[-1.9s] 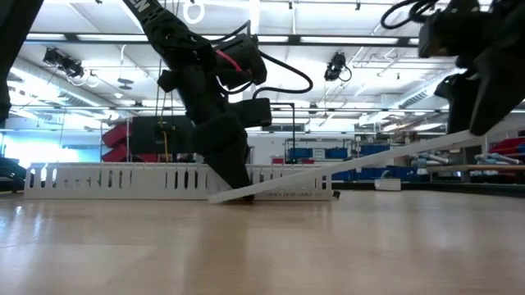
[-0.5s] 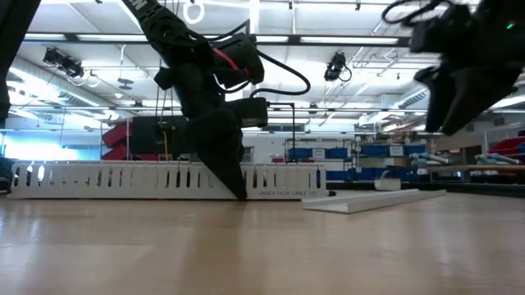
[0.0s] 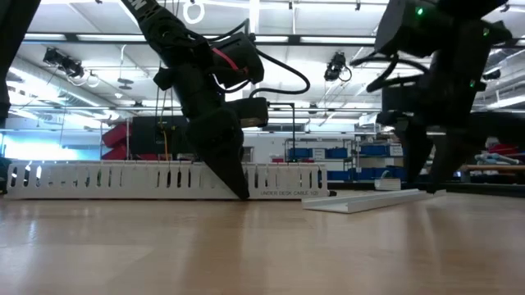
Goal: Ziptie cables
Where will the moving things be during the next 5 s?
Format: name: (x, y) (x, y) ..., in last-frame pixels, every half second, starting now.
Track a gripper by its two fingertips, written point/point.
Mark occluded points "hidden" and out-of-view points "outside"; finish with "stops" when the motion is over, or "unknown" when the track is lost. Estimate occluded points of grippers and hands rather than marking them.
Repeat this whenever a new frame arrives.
white slotted cable tray: (167, 180) (167, 180) (168, 181) (172, 182) (176, 182) (178, 182) stops
long white tray lid: (379, 200) (411, 188) (433, 149) (451, 188) (464, 231) (466, 234) (468, 236) (468, 236) (455, 224) (437, 195) (431, 180)
yellow and black cable bundle: (165, 192) (165, 192) (165, 192) (168, 192) (171, 193) (172, 193) stops
robot's right gripper: (427, 190)/(408, 183) (418, 200)/(416, 199) (457, 139)/(457, 139) (474, 75)/(474, 75) (462, 59)/(462, 59) outside outside outside outside (482, 98)/(482, 98) (418, 135)/(418, 135)

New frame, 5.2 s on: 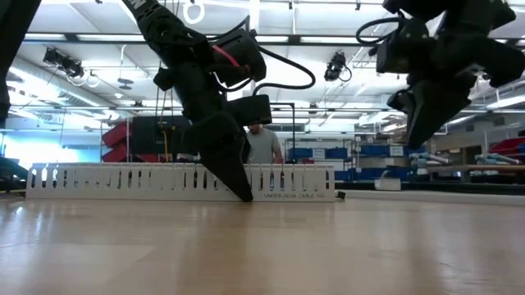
white slotted cable tray: (180, 182) (183, 182) (187, 182) (191, 182) (192, 182) (198, 178) (206, 173) (215, 168) (211, 170) (211, 170) (205, 171)
long white tray lid: (450, 197) (450, 197) (450, 197) (450, 197) (448, 197) (454, 158) (463, 101) (495, 164) (520, 200) hidden hidden
yellow and black cable bundle: (176, 193) (177, 193) (180, 193) (183, 193) (184, 193) (187, 189) (192, 183) (198, 178) (194, 180) stops
robot's left gripper: (250, 203)/(246, 206) (251, 202)/(246, 205) (254, 201)/(248, 205) (255, 200)/(248, 205) (256, 200)/(249, 204) (251, 193)/(245, 199) (255, 189)/(245, 200) (270, 171)/(262, 186) (263, 178)/(253, 192) (266, 178)/(256, 190) (267, 180)/(265, 185)
robot's right gripper: (408, 147)/(408, 147) (381, 134)/(379, 135) (364, 181)/(364, 179) (365, 185)/(365, 184) (379, 202)/(380, 202) (384, 165)/(384, 165) (411, 62)/(411, 62) (399, 53)/(399, 53) (403, 62)/(403, 62) (515, 106)/(515, 106) outside/(501, 174)

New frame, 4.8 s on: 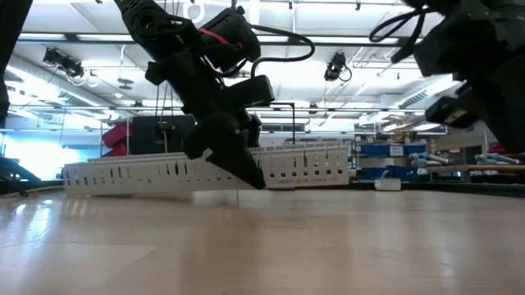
white slotted cable tray: (209, 170) (201, 172) (204, 170) (208, 169) (215, 166) (225, 160) (230, 156) (228, 157) (226, 159) stops
yellow and black cable bundle: (193, 180) (188, 182) (190, 180) (193, 179) (198, 177) (206, 172) (209, 170) (208, 171) stops
thin black zip tie: (237, 190) (225, 190) (225, 189) (229, 188) (238, 186) (251, 182) (255, 179) (252, 180) (248, 182) stops
robot's left gripper: (269, 177)/(263, 186) (267, 180)/(265, 184) (269, 177)/(268, 182) (271, 176)/(267, 182) (275, 173)/(272, 179) (293, 155)/(292, 160) (292, 156)/(291, 162) (286, 162)/(285, 168) (288, 161)/(287, 166) (289, 159)/(289, 164) (287, 161)/(286, 167)
robot's right gripper: outside/(515, 149) outside outside (487, 161)/(457, 167) (485, 160)/(492, 163) outside outside outside outside outside outside

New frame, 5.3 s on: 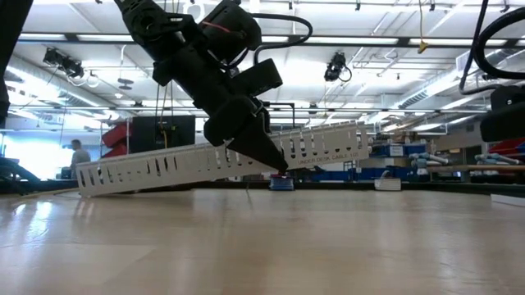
white slotted cable tray: (225, 161) (225, 161) (216, 166) (230, 148) (243, 130) (231, 150) (228, 165) stops
long white tray lid: (515, 201) (504, 202) (489, 177) (470, 130) (451, 83) (452, 69) (464, 66) (454, 167) (450, 193) stops
yellow and black cable bundle: (205, 173) (205, 173) (199, 177) (209, 164) (219, 150) (210, 165) (207, 177) stops
thin black zip tie: (248, 183) (248, 183) (239, 184) (257, 178) (276, 171) (270, 182) (261, 191) (259, 193) stops
robot's left gripper: (287, 161)/(286, 167) (287, 161)/(286, 167) (280, 168)/(279, 173) (291, 162)/(284, 156) (308, 131)/(297, 114) (296, 166)/(288, 154) (292, 181)/(285, 174) (292, 181)/(285, 175) stops
robot's right gripper: outside outside outside (464, 91)/(464, 91) (430, 26)/(430, 26) (432, 0)/(432, 0) (435, 11)/(435, 11) (471, 45)/(471, 45) (518, 90)/(518, 90) outside (430, 127)/(430, 127)

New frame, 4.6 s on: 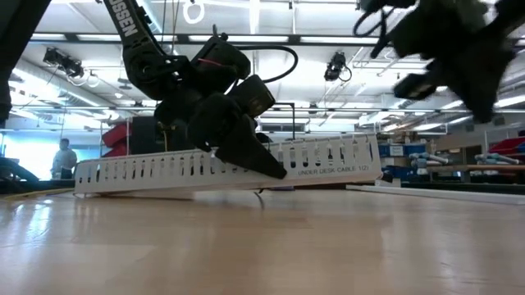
long white tray lid: (450, 193) (450, 193) (450, 193) (450, 193) (450, 193) (450, 193) (450, 193) (450, 193) (442, 193) (427, 176) (402, 124)
robot's left gripper: (293, 180)/(285, 175) (292, 181)/(288, 179) (294, 178)/(292, 176) (294, 179)/(292, 176) (296, 176)/(296, 172) (297, 174)/(297, 170) (297, 175)/(296, 171) (296, 176)/(295, 172) (296, 176)/(295, 172) (296, 176)/(295, 172) (304, 162)/(304, 157)
robot's right gripper: (492, 118)/(492, 118) (432, 130)/(432, 130) (394, 146)/(394, 146) (443, 137)/(443, 137) (441, 152)/(441, 152) (409, 162)/(411, 162) (402, 183)/(409, 183) (394, 181)/(400, 182) (400, 193)/(406, 194) (398, 188)/(398, 188) (364, 98)/(364, 98)

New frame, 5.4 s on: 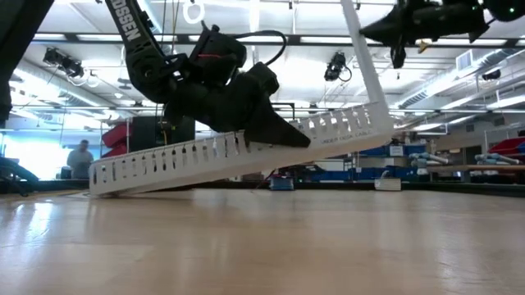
white slotted cable tray: (241, 152) (246, 159) (241, 167) (237, 170) (232, 175) (234, 181) stops
long white tray lid: (359, 45) (365, 20) (367, 16) (358, 37) (359, 35) (359, 35) (361, 32) (363, 23) (359, 16) (353, 15) (348, 14)
yellow and black cable bundle: (218, 166) (223, 171) (218, 178) (215, 180) (211, 186) (213, 191) stops
thin black zip tie: (264, 180) (264, 186) (254, 191) (253, 192) hidden hidden hidden hidden hidden hidden hidden
robot's left gripper: (310, 153)/(310, 143) (320, 149)/(319, 137) (312, 166)/(314, 159) (310, 171)/(312, 164) (304, 181)/(306, 176) (308, 175)/(310, 169) (310, 167)/(314, 165) (322, 103)/(317, 71) (325, 80)/(320, 36) (326, 71)/(320, 29) (327, 75)/(321, 32)
robot's right gripper: (359, 34)/(359, 34) (374, 5)/(374, 5) outside (362, 9)/(362, 9) (364, 4)/(364, 4) (365, 4)/(365, 4) (366, 3)/(366, 3) outside outside outside outside

